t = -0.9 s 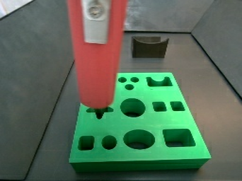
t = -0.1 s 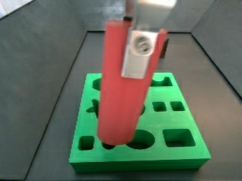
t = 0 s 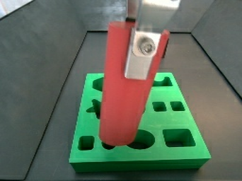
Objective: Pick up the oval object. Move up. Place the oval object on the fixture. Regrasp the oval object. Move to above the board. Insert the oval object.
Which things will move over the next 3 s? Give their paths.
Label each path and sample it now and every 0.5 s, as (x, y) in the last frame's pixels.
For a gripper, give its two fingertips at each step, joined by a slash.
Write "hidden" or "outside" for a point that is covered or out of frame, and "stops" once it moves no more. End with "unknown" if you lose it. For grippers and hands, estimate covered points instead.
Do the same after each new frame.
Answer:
red oval peg: (128, 87) (144, 90) (156, 93) (150, 97) (147, 102) (144, 107) (142, 110)
gripper: (136, 75)/(130, 60) (163, 81)/(152, 67) (165, 83)/(157, 68) (158, 92)/(151, 76) (159, 95)/(152, 79) (152, 98)/(147, 82) (140, 111)/(136, 94)

